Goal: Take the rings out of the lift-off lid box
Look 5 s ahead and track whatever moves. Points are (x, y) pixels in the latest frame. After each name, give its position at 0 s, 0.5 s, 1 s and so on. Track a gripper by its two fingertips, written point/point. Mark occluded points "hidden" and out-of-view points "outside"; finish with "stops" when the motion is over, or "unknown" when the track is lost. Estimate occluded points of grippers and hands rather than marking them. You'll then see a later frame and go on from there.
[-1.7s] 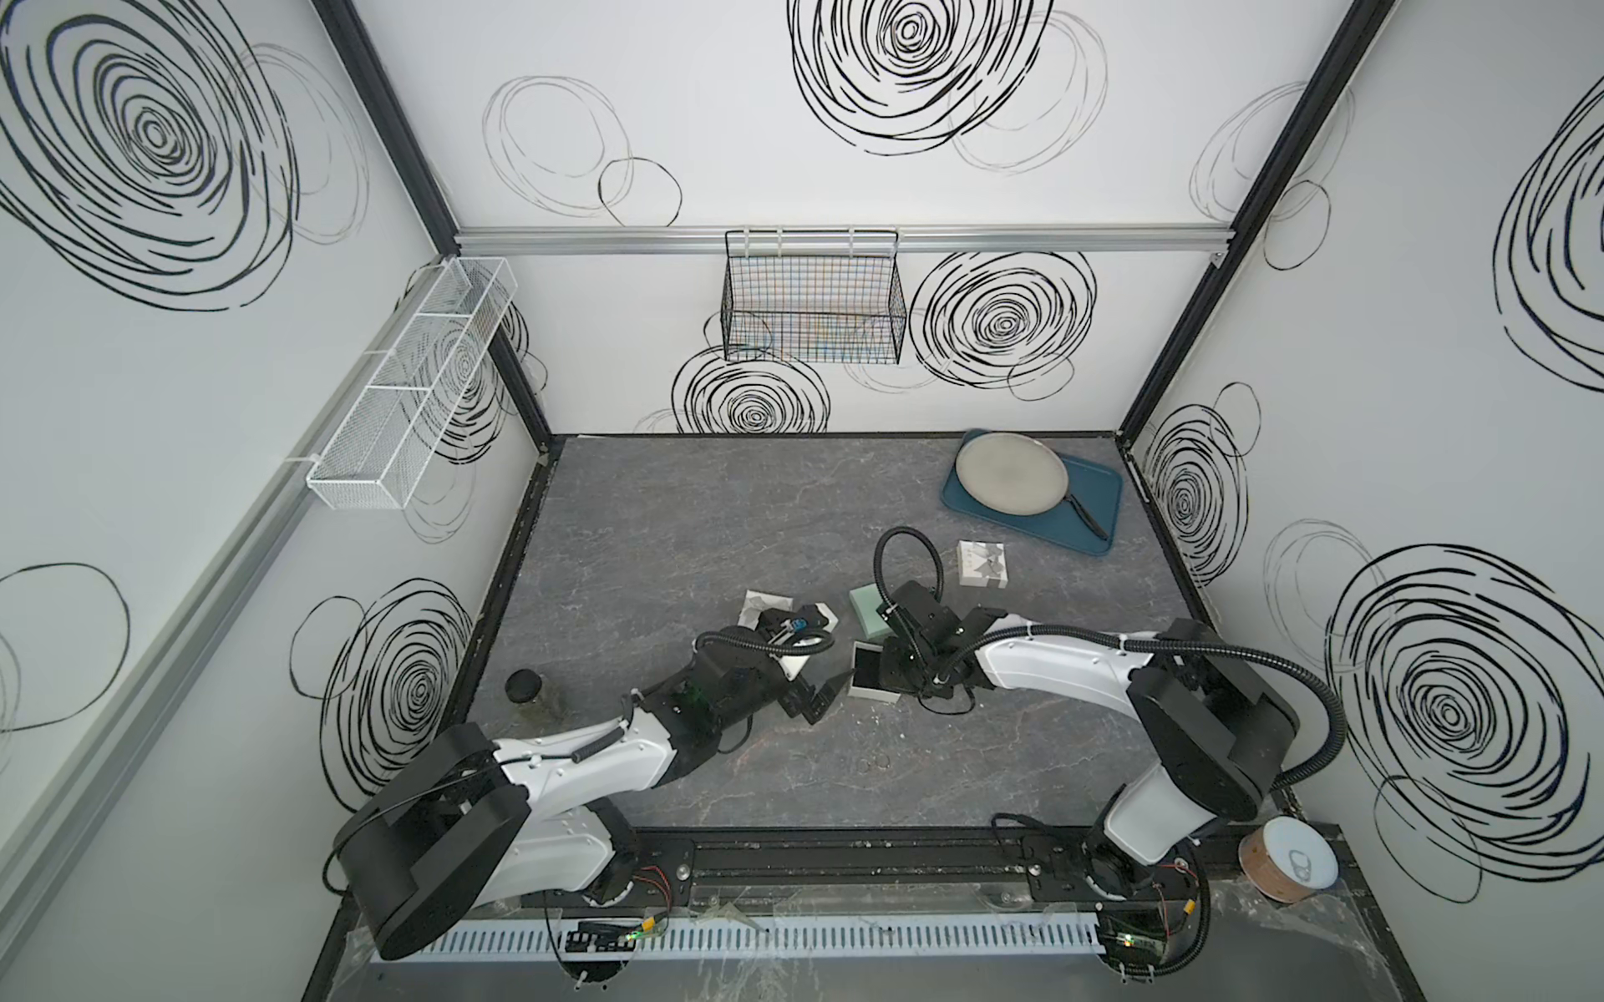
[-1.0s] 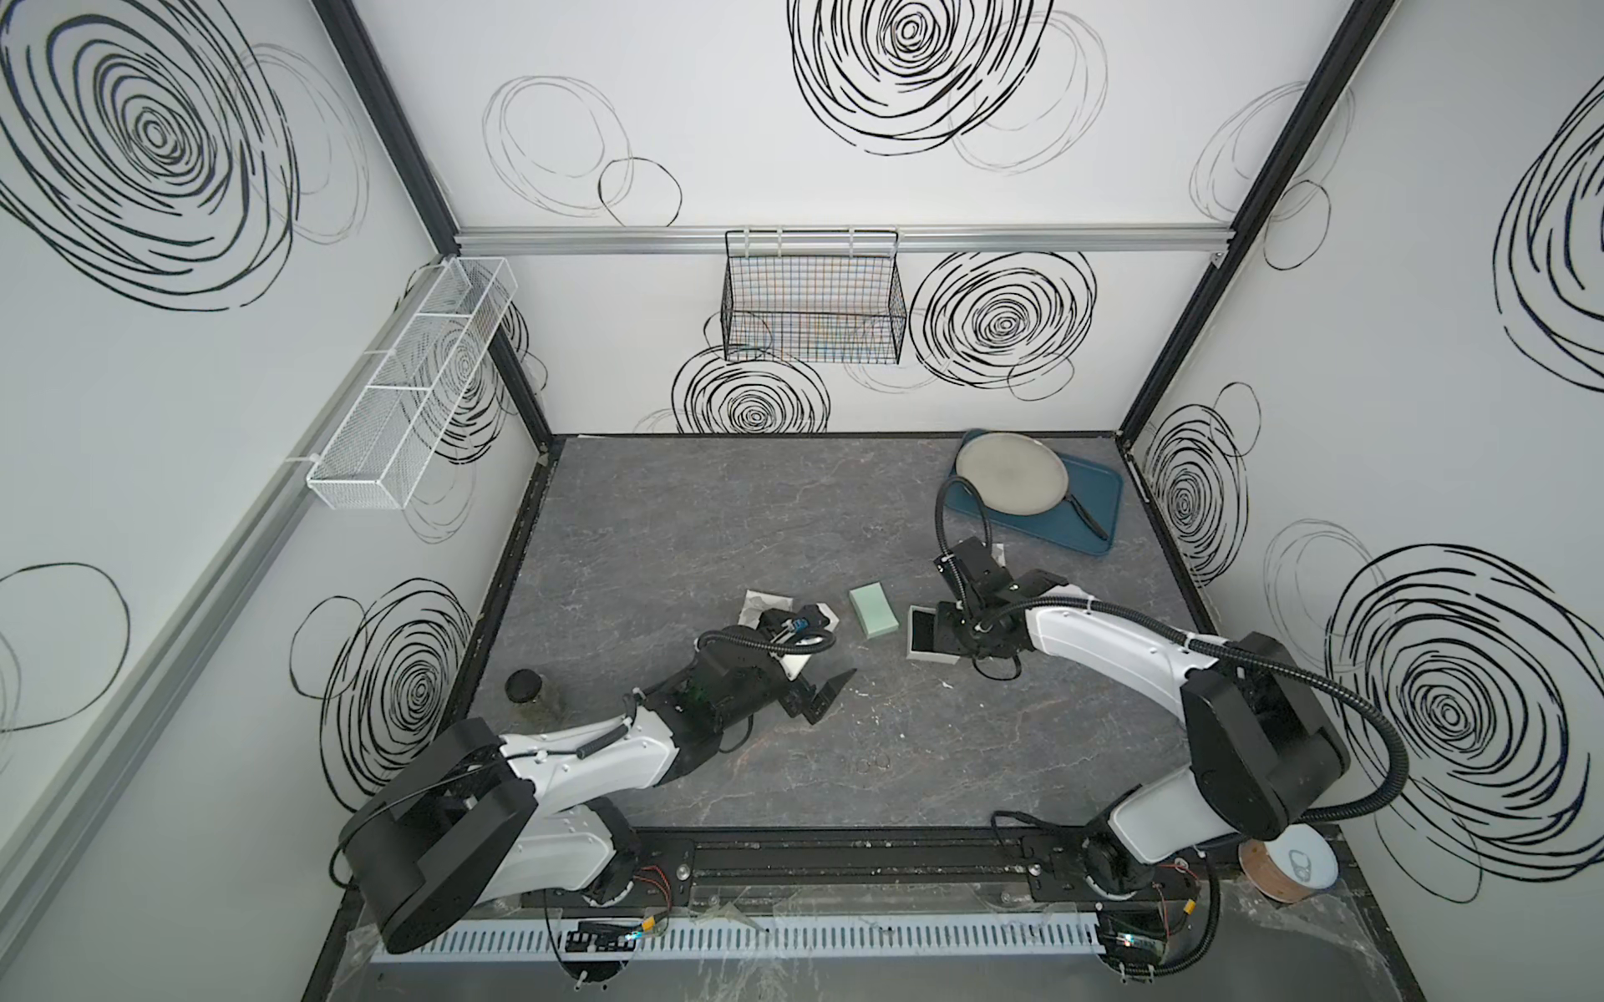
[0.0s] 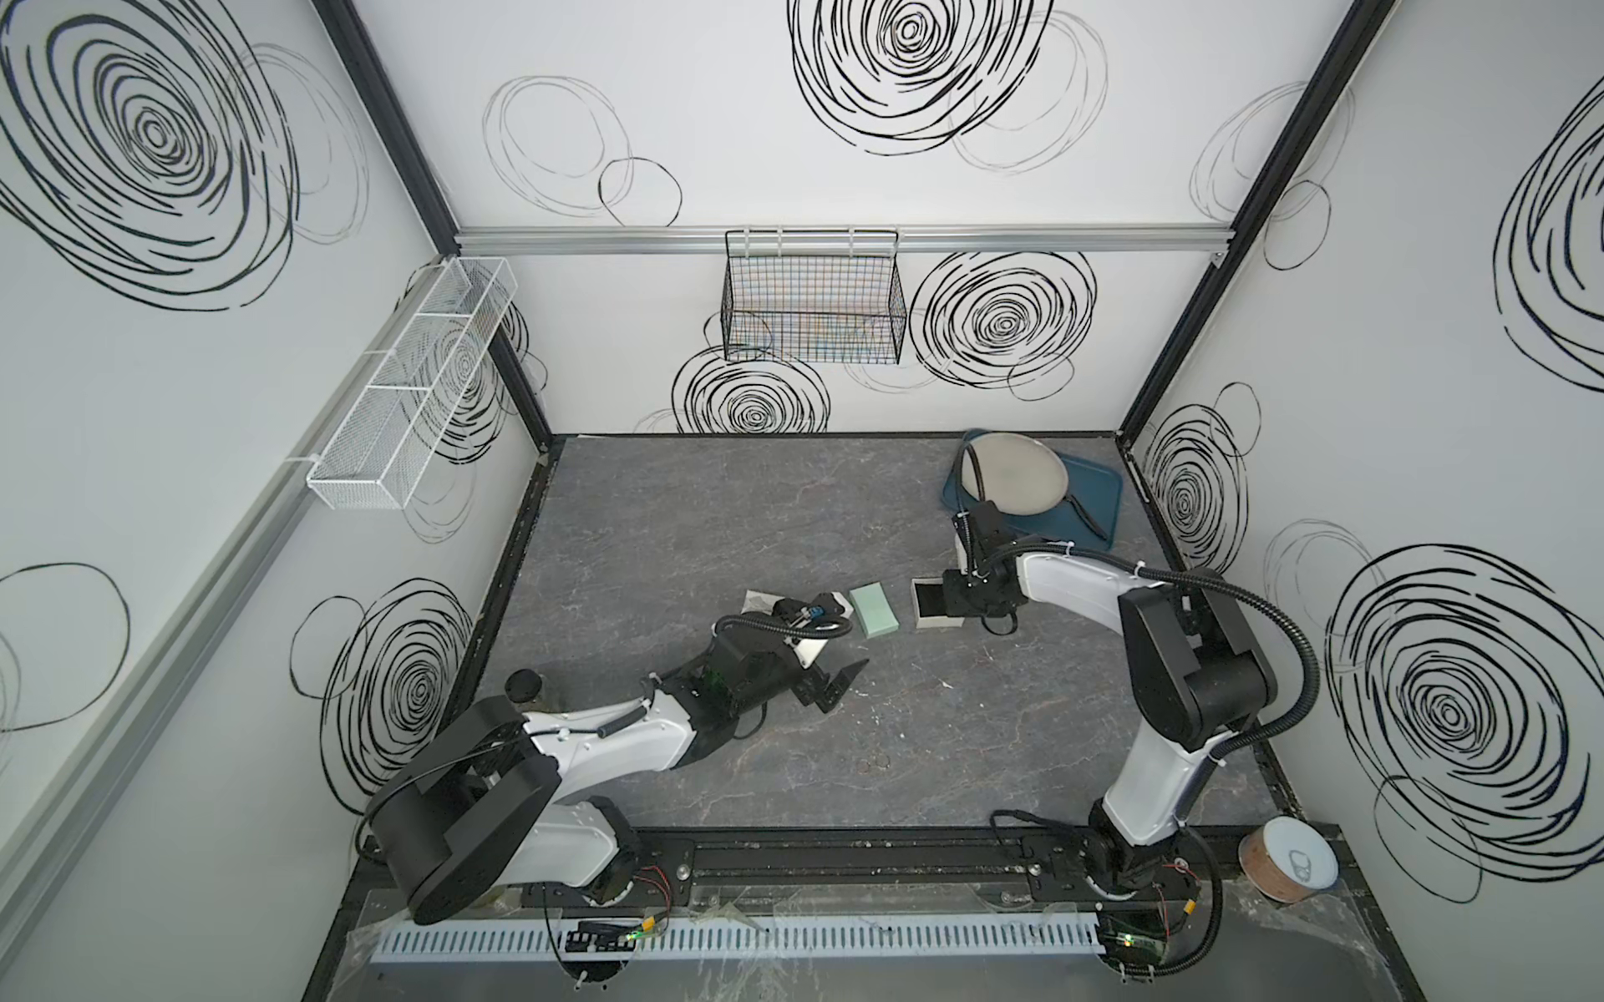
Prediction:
white lid with silver bow: hidden hidden hidden (982, 564) (982, 564) (979, 558) (951, 568) (939, 589) stops
right gripper: (945, 614)/(945, 574) (949, 597)/(949, 558) (954, 580)/(954, 543) (957, 567)/(957, 532) (957, 570)/(957, 535) (954, 566)/(956, 529) (926, 576)/(927, 538) (916, 597)/(918, 557) stops

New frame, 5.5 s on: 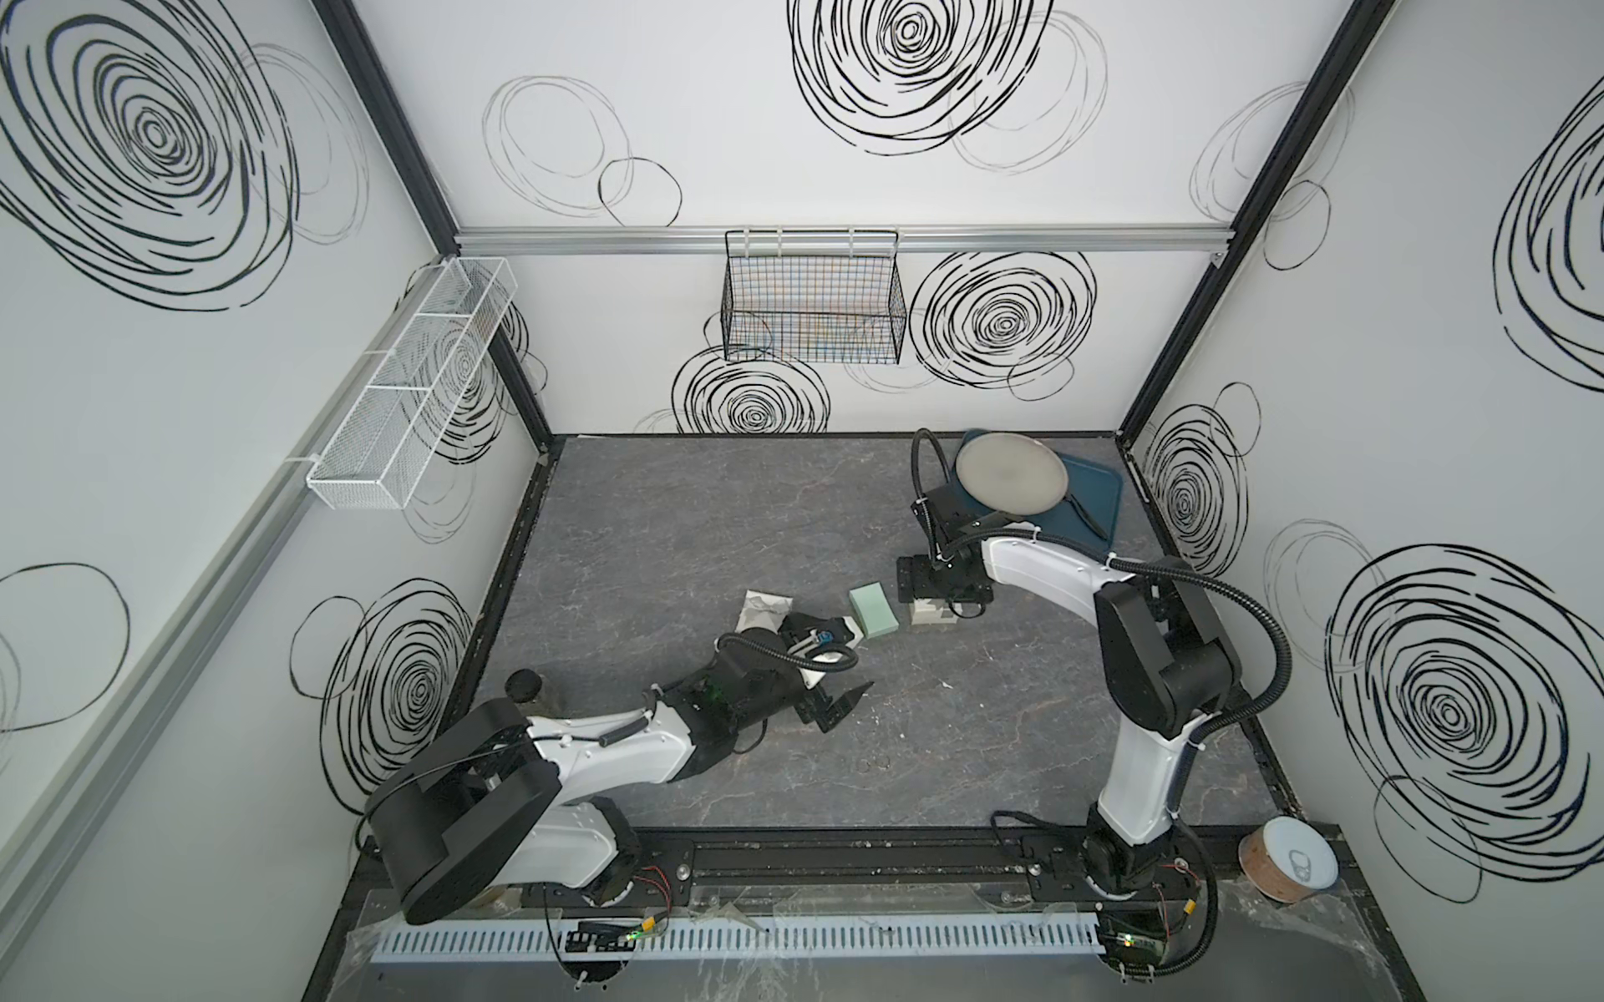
left gripper: (875, 681)/(857, 641) (910, 616)/(887, 584) (923, 607)/(902, 579) (936, 599)/(916, 575) (936, 591)/(918, 570) (935, 587)/(917, 569) (933, 588)/(917, 569) (904, 603)/(885, 580) (865, 623)/(840, 595) (835, 651)/(807, 619) (830, 661)/(799, 629)
right gripper: (900, 604)/(900, 564) (947, 571)/(952, 544) (954, 584)/(958, 556) (961, 598)/(963, 568) (955, 596)/(958, 566) (945, 592)/(948, 564) (940, 593)/(945, 564) (917, 596)/(918, 564) (887, 600)/(882, 566) stops

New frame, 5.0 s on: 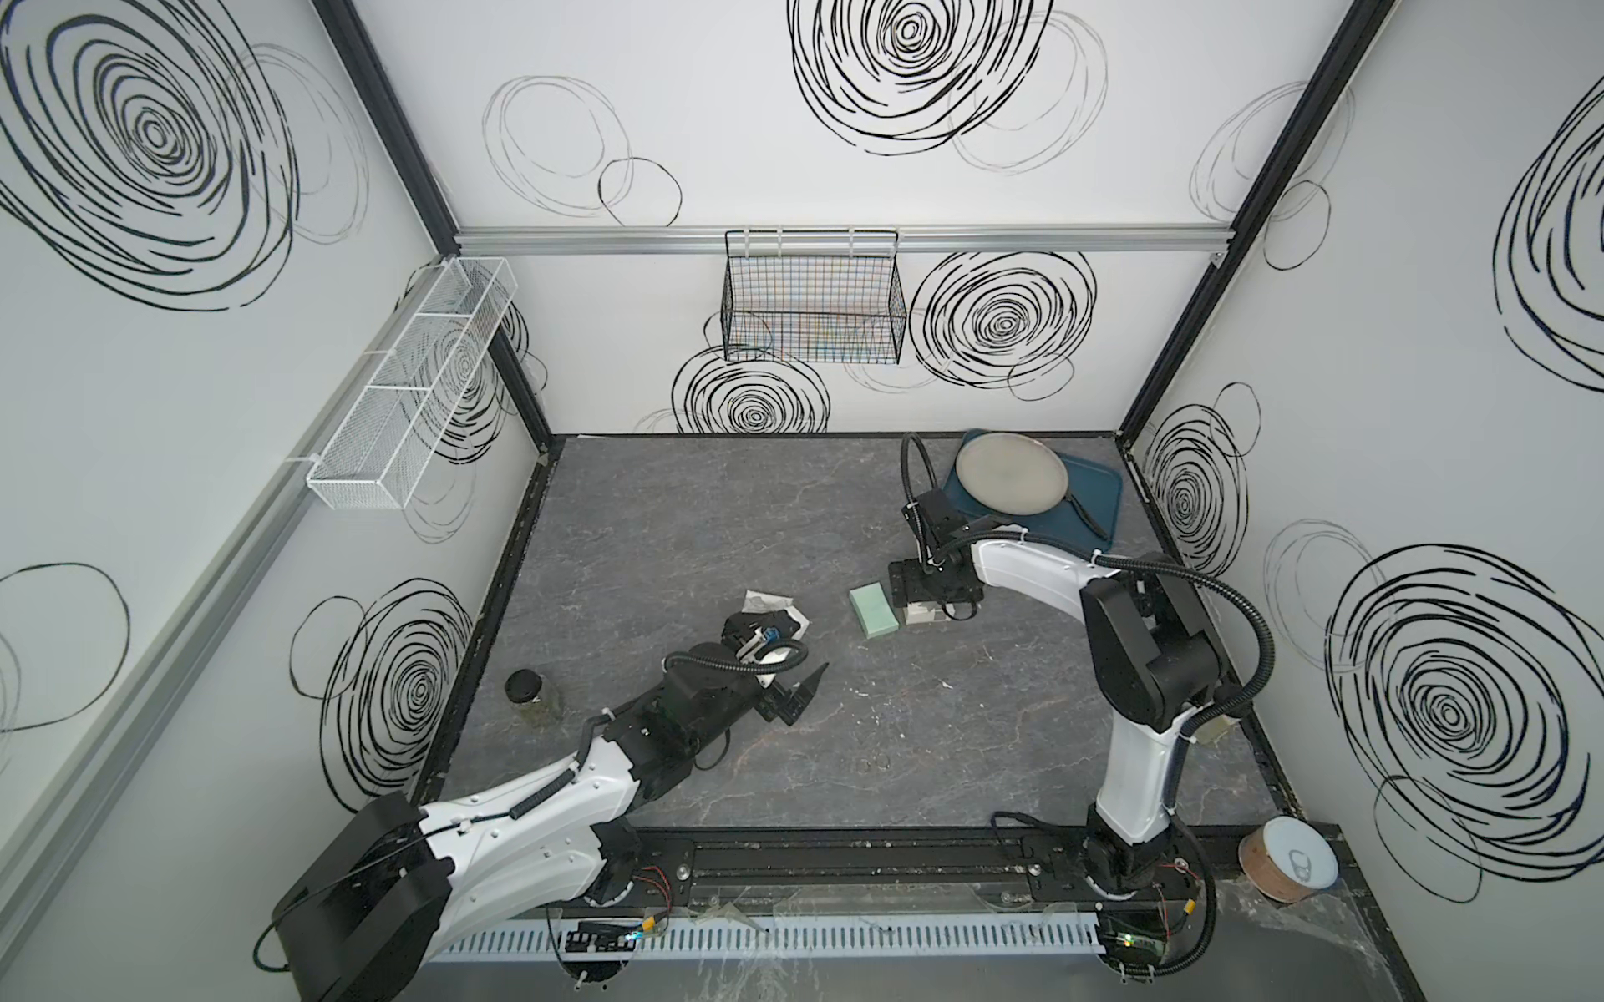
cream box base with black insert: (925, 599) (925, 589) (910, 524) (910, 531) (910, 531) hidden (910, 531) stops
white lid with silver bow: (925, 596) (925, 586) (910, 521) (910, 529) (910, 529) hidden (910, 529) stops
left gripper: (830, 661)/(799, 629) (825, 664)/(794, 629) (825, 664)/(794, 629) (825, 659)/(792, 624) (825, 659)/(792, 624) (835, 664)/(805, 629) (836, 669)/(807, 631) (835, 669)/(807, 631) (835, 671)/(809, 633) (846, 670)/(818, 630) (864, 667)/(833, 625)
right gripper: (895, 606)/(892, 569) (900, 596)/(897, 559) (885, 531)/(885, 496) (877, 534)/(880, 498) (887, 534)/(882, 496) (862, 611)/(852, 574) (850, 622)/(840, 585) (856, 626)/(846, 588) (866, 626)/(860, 590) (869, 624)/(872, 599) (868, 620)/(879, 613)

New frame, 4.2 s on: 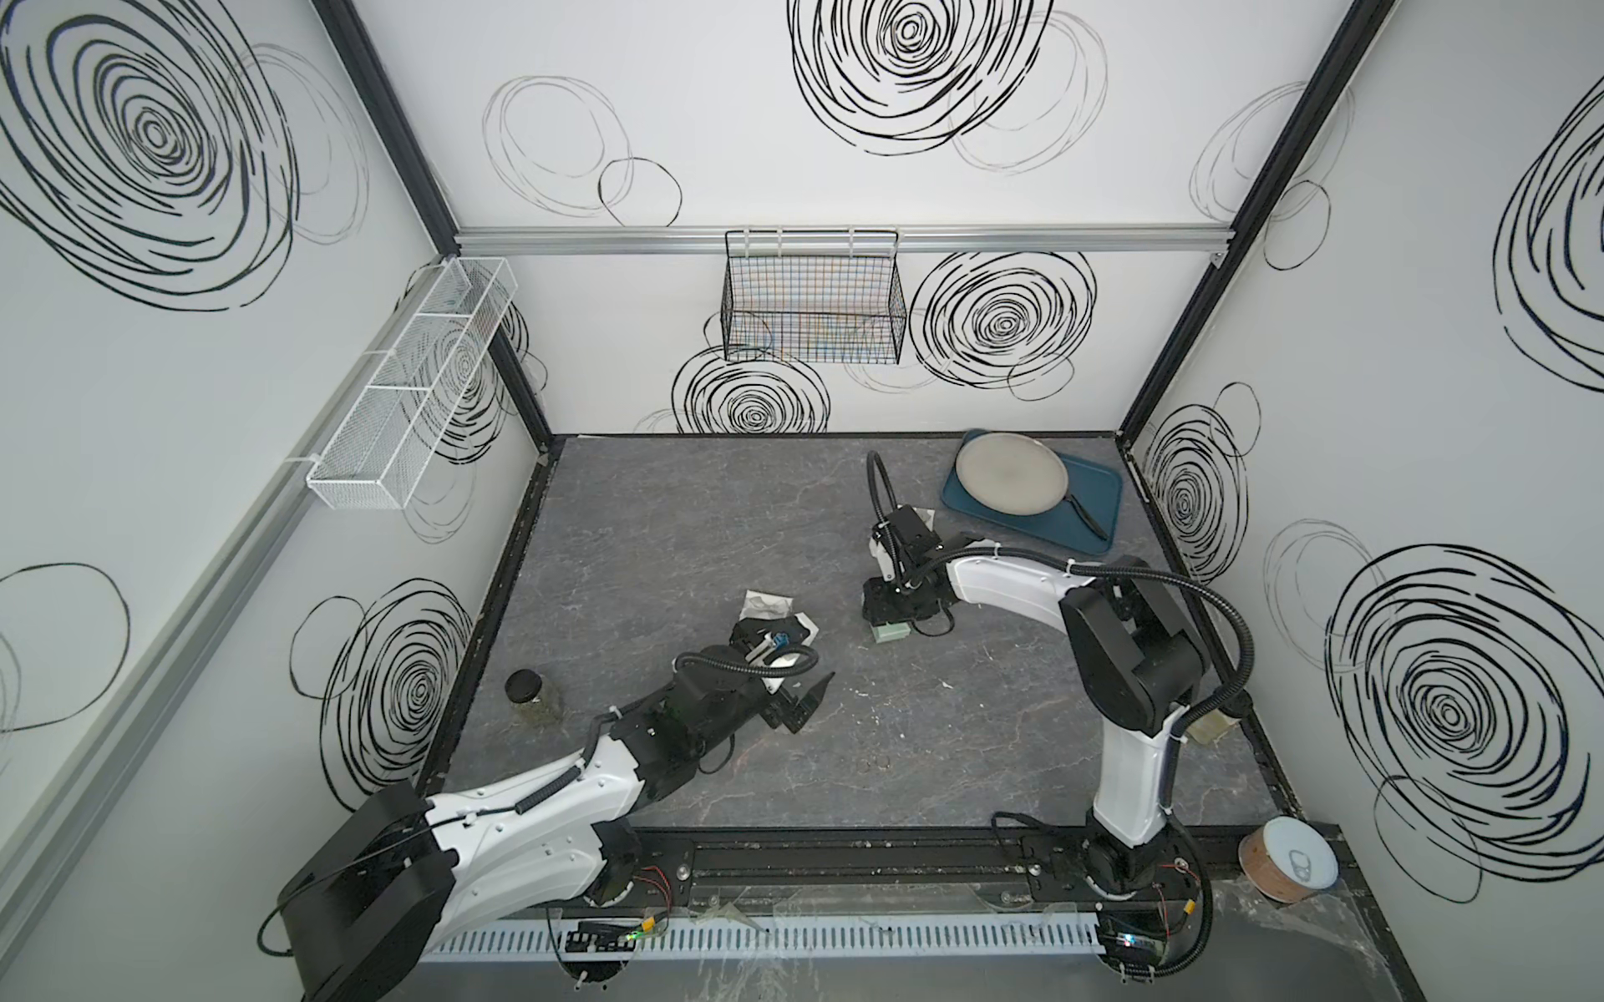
left gripper: (835, 671)/(810, 634) (853, 668)/(824, 628) (871, 666)/(838, 622) (883, 664)/(846, 617) stops
right gripper: (870, 626)/(867, 591) (869, 622)/(875, 605) (868, 619)/(883, 618) stops

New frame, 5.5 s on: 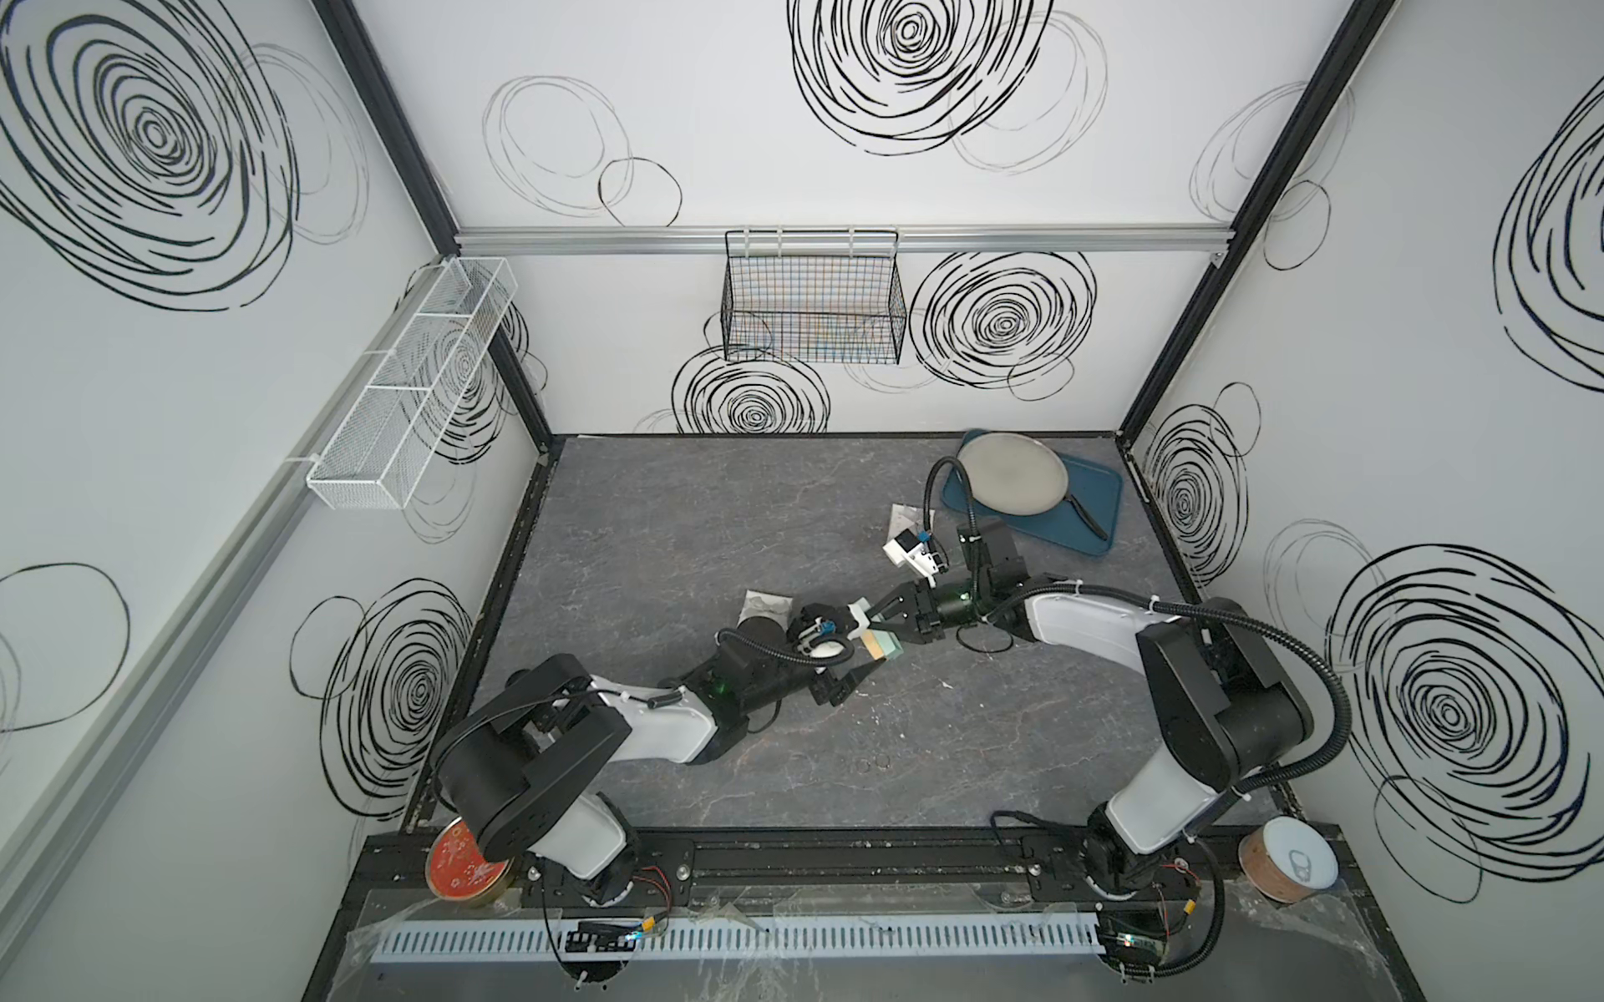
mint green box lid: (877, 626) (900, 614) (947, 611) (952, 609) (952, 609) (952, 609) (952, 609) (952, 609) (952, 609) hidden hidden
left gripper: (880, 659)/(847, 606) (880, 659)/(847, 606) (880, 659)/(847, 606) (880, 659)/(847, 606) (880, 661)/(847, 608) (880, 664)/(847, 611) (880, 664)/(847, 611) (880, 664)/(847, 611) (865, 669)/(836, 624) (855, 676)/(829, 634) (848, 682)/(823, 642)
right gripper: (867, 619)/(885, 629) (887, 604)/(905, 614) (925, 604)/(942, 614) (931, 617)/(929, 584) (906, 615)/(908, 598) (867, 609)/(880, 621) (865, 611)/(877, 624) (862, 621)/(875, 631) (873, 652)/(862, 635) (882, 665)/(866, 640) (891, 668)/(882, 645)

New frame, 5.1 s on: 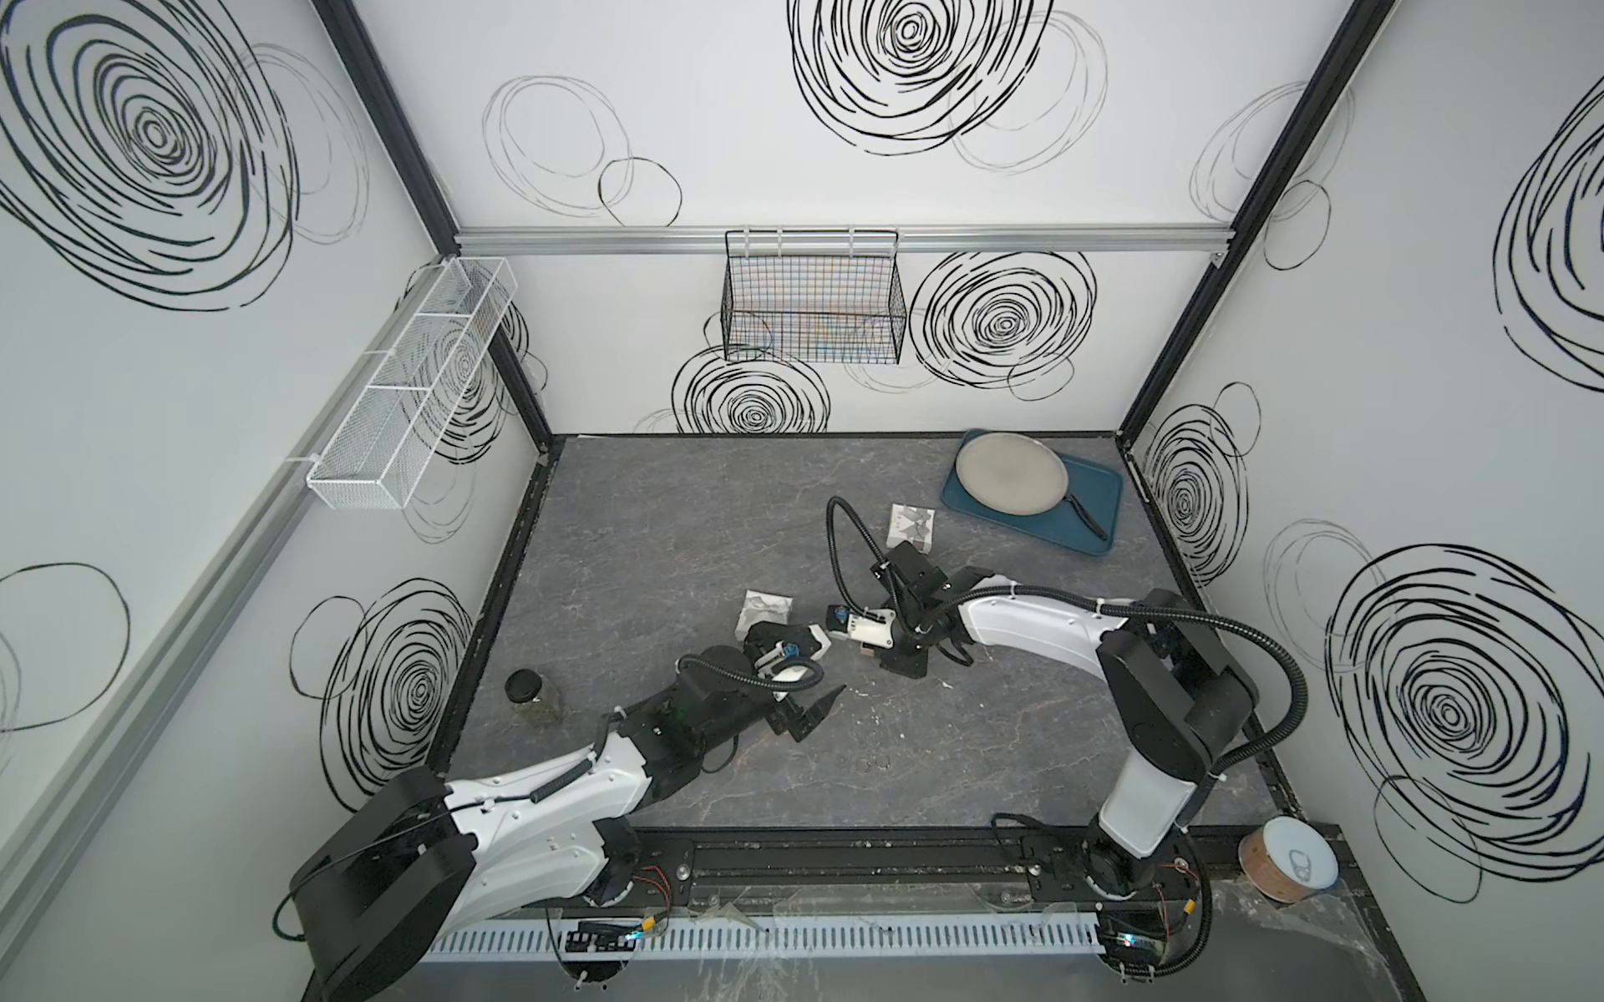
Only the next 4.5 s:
left gripper: (847, 684)/(822, 644) (842, 686)/(817, 646) (840, 679)/(812, 641) (856, 668)/(833, 639) (873, 657)/(854, 636) (890, 646)/(875, 634) (885, 646)/(871, 635) stops

